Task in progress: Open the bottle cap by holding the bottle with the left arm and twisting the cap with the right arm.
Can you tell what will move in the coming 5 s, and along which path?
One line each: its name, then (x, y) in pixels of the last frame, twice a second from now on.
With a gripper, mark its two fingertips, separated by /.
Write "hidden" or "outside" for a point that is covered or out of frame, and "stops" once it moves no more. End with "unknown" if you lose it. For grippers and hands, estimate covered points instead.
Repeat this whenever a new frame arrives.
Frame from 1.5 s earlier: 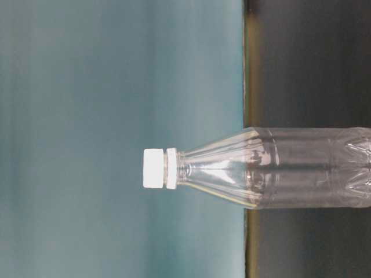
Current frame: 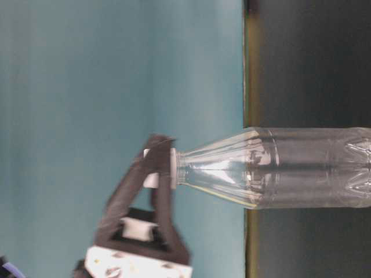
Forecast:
left gripper: outside outside outside outside outside (107, 191)/(122, 134) (147, 197)/(156, 140) (159, 189)/(164, 153) (160, 183)/(157, 160) (160, 175)/(157, 170) (161, 167)/(157, 180)
right gripper: (163, 137)/(162, 158) (235, 138)/(221, 155) (306, 140)/(280, 153) (363, 141)/(327, 150) (363, 140)/(329, 150) stops

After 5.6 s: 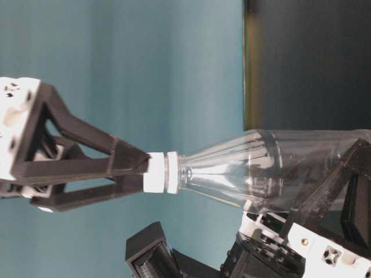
left gripper: (149, 163)/(152, 181) (87, 189)/(96, 154) (119, 197)/(128, 143) (156, 195)/(160, 150) (161, 189)/(160, 157) (163, 177)/(158, 168) (165, 163)/(158, 182) (169, 157)/(159, 184) (173, 154)/(160, 189) (76, 146)/(75, 173) (40, 105)/(51, 123)

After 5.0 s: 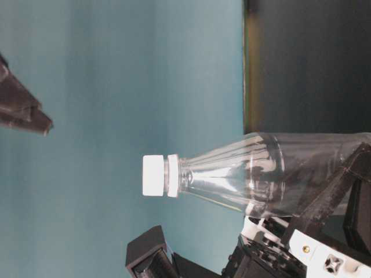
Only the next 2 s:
clear plastic bottle: (273, 175) (273, 181) (271, 187) stops
white bottle cap: (153, 175) (153, 182) (152, 187) stops
left gripper: (41, 108)/(51, 126) (28, 41)/(50, 62) outside outside outside
right gripper: (368, 144)/(334, 154) (370, 155)/(339, 162) (370, 164)/(341, 170) (370, 170)/(342, 176) (370, 170)/(342, 176)

